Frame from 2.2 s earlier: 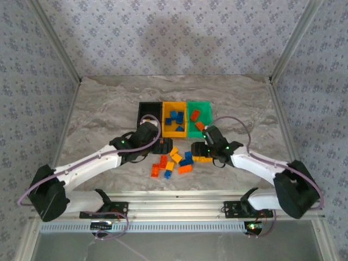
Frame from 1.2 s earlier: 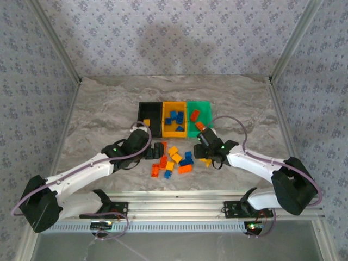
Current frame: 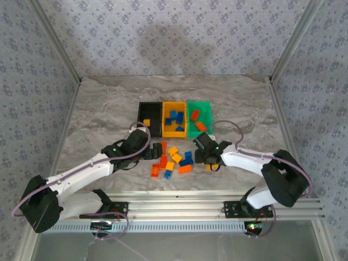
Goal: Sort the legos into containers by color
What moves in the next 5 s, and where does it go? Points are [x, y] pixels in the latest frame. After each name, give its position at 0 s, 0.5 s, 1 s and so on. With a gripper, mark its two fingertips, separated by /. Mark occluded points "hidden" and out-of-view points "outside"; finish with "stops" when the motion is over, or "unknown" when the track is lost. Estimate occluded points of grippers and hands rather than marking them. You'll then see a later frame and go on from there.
stepped orange brick: [156, 170] [156, 170] [156, 170] [156, 170] hidden hidden hidden hidden hidden hidden [203, 116]
robot's left gripper: [140, 149]/[159, 148] [134, 149]/[153, 147] [123, 158]/[142, 155] [124, 161]/[143, 157] [139, 167]/[157, 168] [145, 171]/[158, 173] [148, 170]/[154, 171] [161, 137]/[167, 138] [196, 115]/[201, 116] [198, 112]/[212, 114] [177, 130]/[196, 134]
robot's right gripper: [199, 157]/[211, 157] [195, 152]/[201, 151] [155, 121]/[160, 120] [143, 111]/[153, 109] [160, 109]/[173, 109] [179, 117]/[192, 117] [187, 120]/[200, 121] [207, 132]/[220, 136] [214, 141]/[227, 146] [213, 146]/[227, 151] [205, 164]/[221, 166]

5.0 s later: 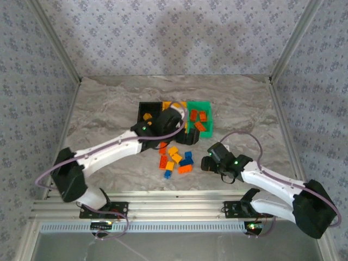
rectangular orange brick: [163, 147] [163, 147] [163, 147] [163, 147] [163, 147] [163, 147] [163, 147] hidden hidden [151, 157] hidden
robot's left gripper: [178, 129]/[196, 133] [149, 151]/[168, 153] [139, 154]/[158, 155] [133, 155]/[153, 155] [119, 162]/[139, 159] [118, 165]/[138, 162] [134, 154]/[153, 153] [150, 148]/[162, 149] [147, 151]/[156, 151] [140, 154]/[152, 155] [147, 154]/[154, 155]
robot's right gripper: [205, 164]/[221, 166] [208, 165]/[222, 167] [211, 164]/[217, 165] [207, 156]/[211, 156] [159, 127]/[162, 126] [142, 113]/[152, 111] [156, 111]/[168, 109] [187, 127]/[200, 127] [198, 127]/[211, 128] [199, 127]/[212, 128] [202, 128]/[215, 130]

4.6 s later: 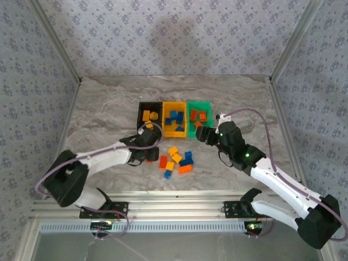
rectangular orange brick: [151, 157] hidden hidden hidden [197, 120] [197, 120] [197, 120] [197, 120] hidden hidden hidden
robot's left gripper: [143, 153]/[154, 154] [148, 154]/[153, 155] [154, 141]/[159, 141] [192, 114]/[197, 115] [195, 111]/[207, 113] [162, 134]/[181, 136] [136, 152]/[156, 151] [129, 153]/[149, 151] [128, 156]/[147, 153] [130, 156]/[149, 155] [152, 161]/[167, 164]
robot's right gripper: [199, 128]/[212, 129] [203, 128]/[216, 130] [208, 133]/[221, 136] [214, 141]/[227, 145] [212, 141]/[226, 146] [189, 151]/[203, 151] [183, 151]/[194, 149] [186, 152]/[191, 151] [177, 122]/[183, 121] [171, 112]/[183, 112] [180, 117]/[193, 118]

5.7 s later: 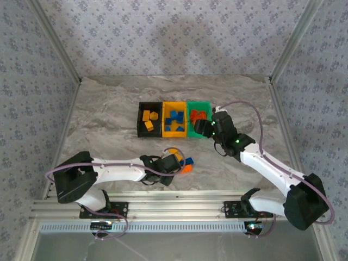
square yellow brick: [173, 151] [173, 151] [173, 151] [173, 151] [173, 151] [173, 151] hidden hidden hidden hidden [146, 113]
robot's left gripper: [162, 173]/[169, 177] [164, 173]/[169, 176] [163, 155]/[167, 156] [175, 115]/[179, 116] [173, 115]/[185, 115] [160, 133]/[179, 136] [130, 155]/[149, 154] [122, 158]/[141, 155] [120, 160]/[139, 157] [120, 163]/[139, 159] [121, 163]/[140, 160]
robot's right gripper: [198, 123]/[211, 125] [199, 125]/[213, 127] [201, 126]/[214, 129] [205, 129]/[218, 133] [204, 133]/[217, 136] [186, 152]/[200, 151] [169, 150]/[183, 147] [168, 151]/[176, 149] [156, 135]/[163, 133] [144, 112]/[151, 111] [142, 110]/[155, 108]

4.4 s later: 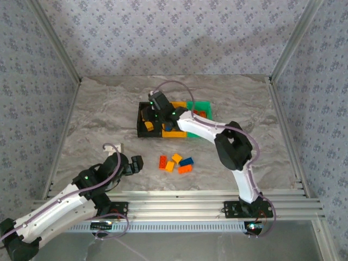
rectangular orange brick: [163, 162] [163, 162] [163, 162] [162, 163] [158, 165] hidden [160, 155] hidden hidden hidden [195, 115]
robot's left gripper: [120, 162]/[139, 159] [120, 163]/[139, 160] [135, 159]/[153, 158] [151, 156]/[166, 158] [145, 162]/[156, 164] [146, 163]/[157, 165] [154, 157]/[159, 158] [190, 114]/[196, 115] [194, 110]/[206, 112] [177, 119]/[196, 122] [139, 152]/[157, 152]
robot's right gripper: [145, 113]/[152, 112] [140, 108]/[152, 107] [162, 120]/[174, 118] [186, 133]/[200, 132] [193, 133]/[206, 133] [194, 131]/[208, 132] [199, 132]/[213, 133] [207, 137]/[221, 140] [210, 140]/[224, 143] [202, 145]/[216, 147] [178, 158]/[192, 154]

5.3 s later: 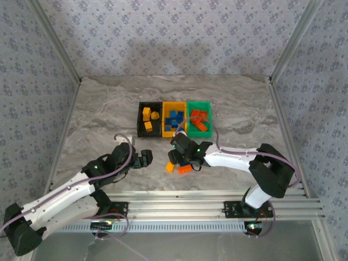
robot's left gripper: [130, 155]/[149, 153] [127, 157]/[146, 154] [127, 158]/[145, 155] [126, 159]/[144, 155] [125, 160]/[143, 156] [124, 161]/[143, 157] [127, 161]/[145, 159] [145, 156]/[163, 158] [162, 161]/[176, 167] [165, 165]/[171, 167] [148, 124]/[154, 124]
robot's right gripper: [173, 156]/[185, 151] [182, 153]/[193, 150] [179, 153]/[190, 150] [180, 152]/[185, 150] [151, 120]/[156, 119] [146, 112]/[155, 110] [152, 109]/[165, 106] [180, 133]/[194, 131] [202, 147]/[216, 147] stops

